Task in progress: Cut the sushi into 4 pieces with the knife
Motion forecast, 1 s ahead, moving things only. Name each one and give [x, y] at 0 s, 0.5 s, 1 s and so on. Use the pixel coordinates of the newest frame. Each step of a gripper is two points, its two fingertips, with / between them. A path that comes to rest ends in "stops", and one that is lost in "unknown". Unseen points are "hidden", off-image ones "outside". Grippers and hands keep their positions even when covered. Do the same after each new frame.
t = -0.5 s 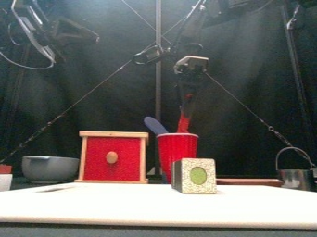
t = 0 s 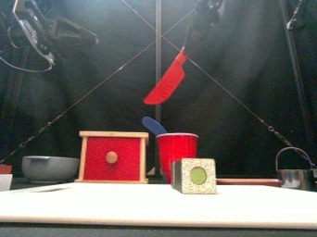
red plastic knife: [170, 78] [171, 54] [171, 56]
robot's left gripper: [90, 43]/[87, 37] [95, 52]/[88, 32] [121, 62]/[118, 43]
robot's right gripper: [184, 57]/[184, 57] [202, 35]/[202, 35] [209, 44]/[208, 44]

